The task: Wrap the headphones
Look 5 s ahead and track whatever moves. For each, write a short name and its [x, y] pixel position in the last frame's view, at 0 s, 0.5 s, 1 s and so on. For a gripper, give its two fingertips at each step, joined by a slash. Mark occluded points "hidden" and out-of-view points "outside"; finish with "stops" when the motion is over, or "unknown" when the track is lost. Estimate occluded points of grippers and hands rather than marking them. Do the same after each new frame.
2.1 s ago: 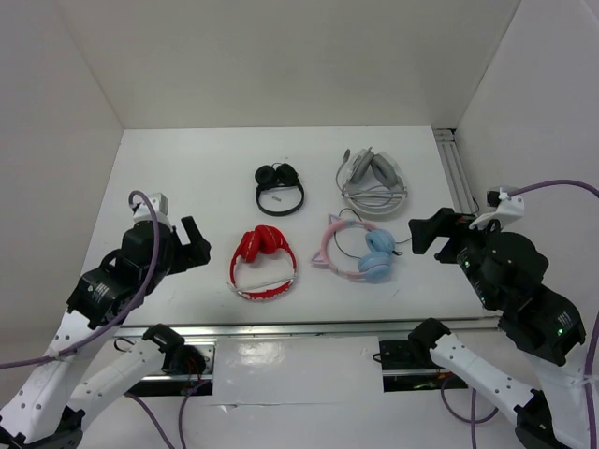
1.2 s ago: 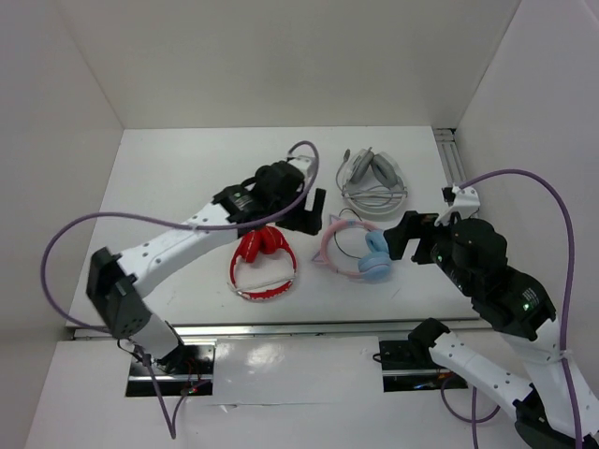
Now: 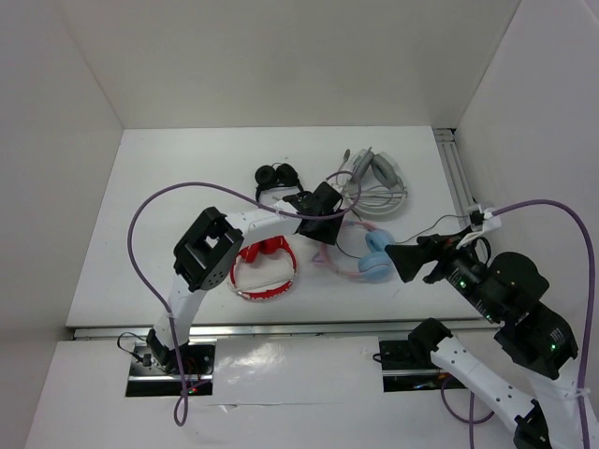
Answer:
pink and blue cat-ear headphones: [356, 250] [355, 250] [351, 252] [338, 235] [287, 182] [221, 154] [211, 151] [207, 152] [233, 177] [309, 223] [332, 249]
robot's left gripper: [314, 236]/[333, 242] [318, 241]/[330, 245] [319, 243]/[324, 244] [300, 217]/[306, 218] [162, 154]/[169, 152] [160, 152]/[168, 150] [159, 150]/[167, 148] [150, 154]/[158, 152] [171, 171]/[178, 169] [279, 201]/[285, 205] [302, 211]/[307, 216]
robot's right gripper: [384, 242]/[414, 235] [389, 242]/[419, 233] [390, 243]/[419, 232] [377, 242]/[404, 227] [333, 211]/[360, 196] [290, 207]/[318, 188] [308, 180]/[317, 176] [323, 187]/[324, 186] [348, 170]/[348, 170] [358, 170]/[358, 170] [351, 182]/[352, 182]

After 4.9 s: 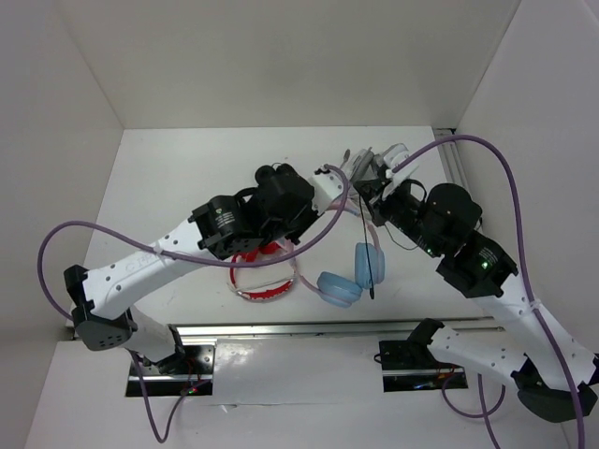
pink and blue cat-ear headphones: [335, 251] [320, 240] [321, 243] [324, 238] [316, 208] [302, 172] [286, 140] [276, 122] [268, 121] [262, 132] [261, 143]
robot's left gripper: [304, 213]/[309, 219] [286, 201]/[292, 207] [285, 204]/[290, 210] [288, 193]/[293, 198] [261, 172]/[267, 176] [241, 153]/[248, 154] [221, 133]/[228, 132] [218, 126]/[226, 124] [204, 124]/[211, 121] [199, 144]/[206, 140] [208, 152]/[214, 149]
robot's right gripper: [353, 181]/[353, 181] [351, 184]/[352, 184] [339, 191]/[346, 185] [323, 196]/[334, 185] [314, 209]/[326, 196] [304, 235]/[313, 220] [307, 257]/[315, 243] [310, 252]/[310, 252] [310, 276]/[310, 276] [314, 272]/[314, 272] [308, 274]/[308, 274]

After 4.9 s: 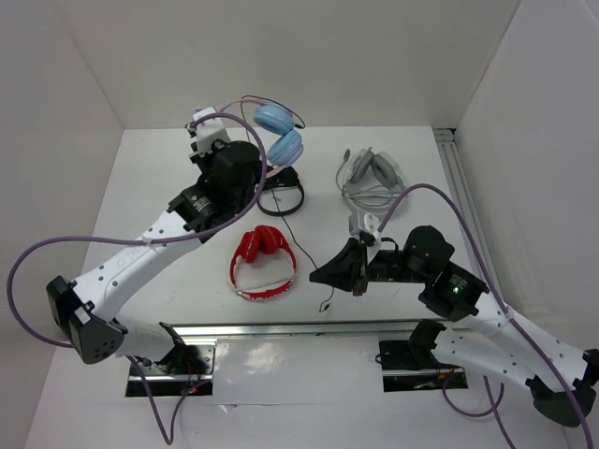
pink and blue cat-ear headphones: [259, 138] [271, 171] [272, 191] [273, 198] [289, 196] [304, 208] [306, 232] [300, 234] [301, 243] [302, 259] [295, 245]
robot's left gripper: [205, 150]/[212, 147] [220, 174]/[226, 173] [228, 198]/[235, 197] [227, 209]/[233, 207] [240, 184]/[247, 183] [256, 198]/[263, 198] [260, 215]/[266, 216] [252, 215]/[259, 216] [258, 217]/[265, 220] [269, 224]/[275, 228] [255, 214]/[261, 218]
robot's right gripper: [308, 275]/[308, 275] [301, 255]/[301, 255] [301, 230]/[301, 230] [308, 226]/[308, 226] [332, 205]/[332, 205] [314, 201]/[314, 201] [332, 184]/[332, 184] [345, 173]/[345, 173] [362, 174]/[362, 174] [351, 175]/[351, 175] [350, 178]/[350, 178]

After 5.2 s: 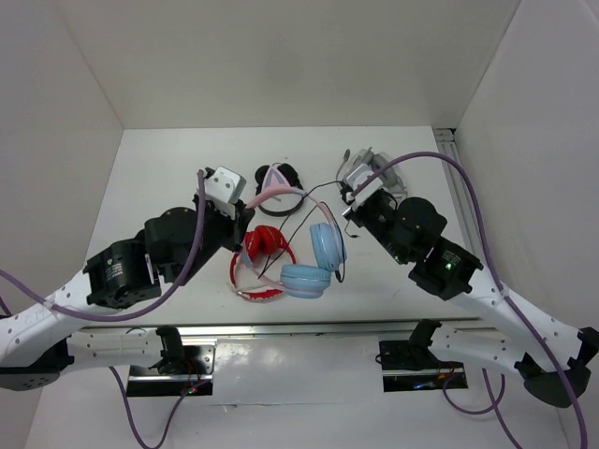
pink and blue cat-ear headphones: [292, 238] [303, 230] [311, 215] [314, 191] [310, 183] [307, 180] stops
robot's left gripper: [247, 205]/[254, 209] [257, 196]/[264, 200] [256, 182]/[263, 185] [258, 164]/[266, 166] [251, 159]/[259, 161] stops
robot's right gripper: [339, 180]/[340, 180] [328, 186]/[329, 184] [325, 183]/[327, 181] [316, 193]/[319, 189] [315, 202]/[322, 194] [314, 213]/[321, 205] [312, 219]/[319, 211] [304, 225]/[311, 217] [303, 219]/[305, 216] [300, 222]/[305, 216] [301, 222]/[302, 220]

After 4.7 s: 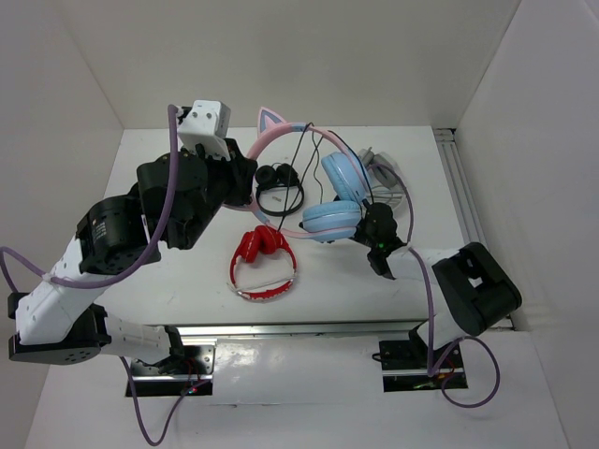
pink and blue cat-ear headphones: [306, 180] [304, 176] [273, 153] [256, 145] [260, 169] [277, 185] [286, 214] [288, 239] [283, 255] [279, 265] [276, 268]
robot's left gripper: [247, 159]/[255, 160] [245, 157]/[253, 158] [210, 149]/[218, 147] [199, 147]/[206, 144] [212, 173]/[218, 171] [232, 177]/[239, 177] [250, 190]/[256, 193] [259, 205]/[264, 209] [256, 213]/[261, 218] [260, 220]/[264, 226] [261, 219]/[264, 226]
robot's right gripper: [299, 223]/[304, 217] [301, 222]/[302, 220] [285, 255]/[287, 253] [277, 289]/[278, 286] [268, 288]/[268, 285] [268, 273]/[269, 270] [281, 252]/[282, 249] [304, 237]/[305, 234] [309, 242]/[310, 239] [316, 239]/[317, 236] [313, 241]/[315, 238]

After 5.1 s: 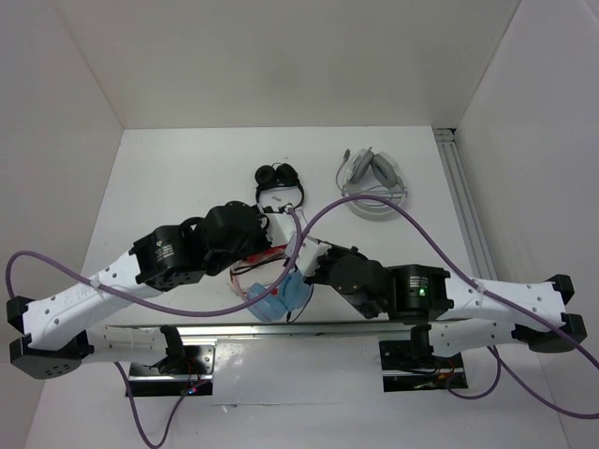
pink and blue cat-ear headphones: [276, 268] [281, 260] [280, 261] [288, 278] [301, 275] [342, 264] [376, 254] stops
robot's left gripper: [261, 219]/[265, 226] [267, 206]/[271, 213] [265, 206]/[269, 213] [283, 224]/[286, 232] [292, 225]/[295, 232] [337, 222]/[338, 228] [373, 216]/[375, 221] [372, 222]/[373, 226] [375, 219]/[378, 226] [370, 212]/[382, 233] [272, 177]/[308, 190]
robot's right gripper: [313, 241]/[315, 239] [335, 246]/[338, 241] [344, 246]/[350, 238] [352, 242]/[365, 230] [368, 215]/[412, 199] [383, 197]/[432, 191] [408, 184]/[455, 183] [386, 201]/[430, 194] [381, 205]/[425, 196] [382, 206]/[425, 197] [397, 209]/[438, 202]

